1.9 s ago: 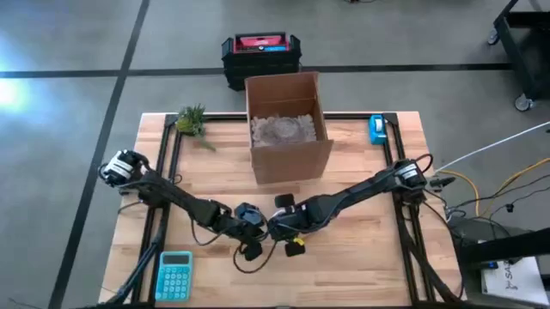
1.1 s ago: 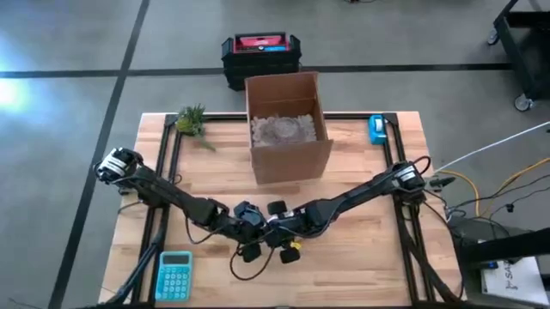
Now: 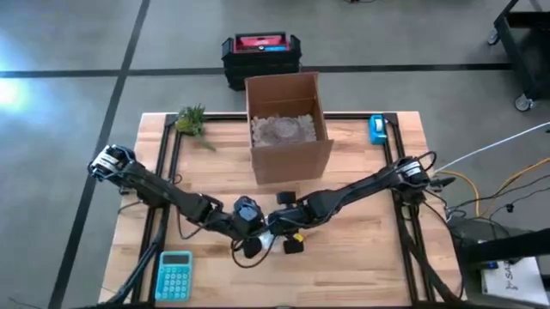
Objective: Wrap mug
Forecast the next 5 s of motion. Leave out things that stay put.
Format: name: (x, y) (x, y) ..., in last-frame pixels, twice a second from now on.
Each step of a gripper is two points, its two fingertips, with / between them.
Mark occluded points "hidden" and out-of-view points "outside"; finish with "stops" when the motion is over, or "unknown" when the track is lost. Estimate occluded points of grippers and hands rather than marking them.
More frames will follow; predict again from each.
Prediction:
right gripper: (273, 231)/(272, 226) (273, 231)/(272, 226) (272, 230)/(270, 225) (271, 231)/(269, 226) (269, 234)/(267, 228) (266, 237)/(264, 231) (265, 235)/(263, 230) (266, 235)/(263, 228) (269, 235)/(264, 225) (276, 242)/(265, 223) (275, 242)/(266, 226)

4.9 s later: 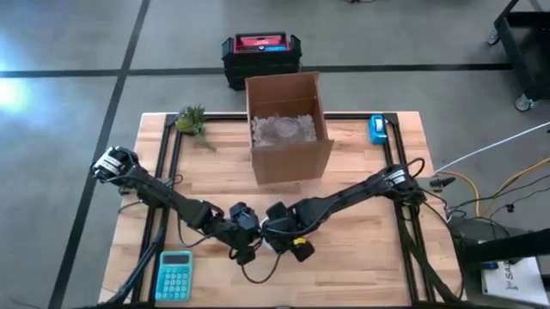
bubble-wrapped mug: (273, 234) (274, 233) (293, 222) (298, 114) (284, 100) (283, 114) (290, 115) (296, 115) (299, 113) stops
left gripper: (263, 233)/(262, 237) (263, 233)/(262, 237) (260, 232)/(259, 235) (261, 228)/(260, 231) (261, 227)/(260, 230) (260, 229)/(260, 233) (259, 226)/(258, 229) (253, 218)/(252, 221) (238, 202)/(238, 204) (226, 189)/(226, 190) (222, 188)/(222, 190)
right gripper: (275, 243)/(266, 226) (274, 240)/(267, 227) (293, 231)/(287, 218) (303, 134)/(306, 118) (284, 112)/(284, 96) (283, 124)/(281, 107) (297, 120)/(296, 102) (311, 129)/(310, 114) (323, 159)/(323, 151) (333, 183)/(333, 181) (337, 181)/(337, 179)

